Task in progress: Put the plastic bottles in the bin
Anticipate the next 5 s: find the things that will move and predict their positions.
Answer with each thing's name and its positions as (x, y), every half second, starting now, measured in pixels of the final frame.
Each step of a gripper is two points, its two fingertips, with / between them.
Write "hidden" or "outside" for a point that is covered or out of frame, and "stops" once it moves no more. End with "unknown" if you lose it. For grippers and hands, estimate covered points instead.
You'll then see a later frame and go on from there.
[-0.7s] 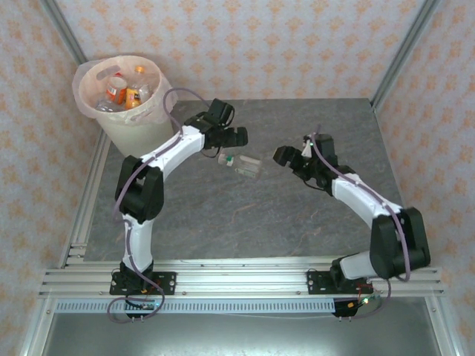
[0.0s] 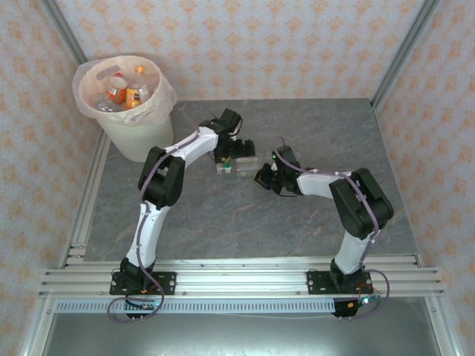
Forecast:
clear plastic bottle with green neck band: (240, 167) (243, 173) (242, 175) (242, 176) (241, 176) (241, 176) (218, 141) (178, 103) hidden (117, 88) (123, 93)
robot's left gripper: (227, 158)/(250, 154) (225, 167)/(247, 160) (229, 168)/(253, 163) (223, 171)/(247, 161) (228, 176)/(249, 163) (232, 177)/(244, 169) (215, 143)/(229, 136) (138, 79)/(154, 69) (88, 80)/(102, 68) (94, 92)/(116, 75) (100, 81)/(124, 61)
robot's right gripper: (256, 179)/(256, 179) (256, 168)/(256, 168) (266, 165)/(266, 166) (276, 156)/(294, 169) (291, 154)/(312, 168) (299, 155)/(321, 169) (296, 152)/(319, 165) (291, 151)/(313, 163) (292, 150)/(315, 162) stops

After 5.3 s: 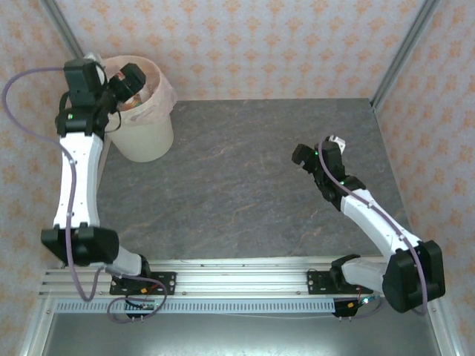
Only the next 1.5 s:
robot's left gripper: (114, 91)/(137, 73) (116, 154)/(137, 135) (120, 178)/(144, 165) (133, 171)/(159, 165)
robot's right gripper: (302, 150)/(325, 162) (336, 153)/(361, 167) (341, 166)/(365, 180) (324, 169)/(348, 176)

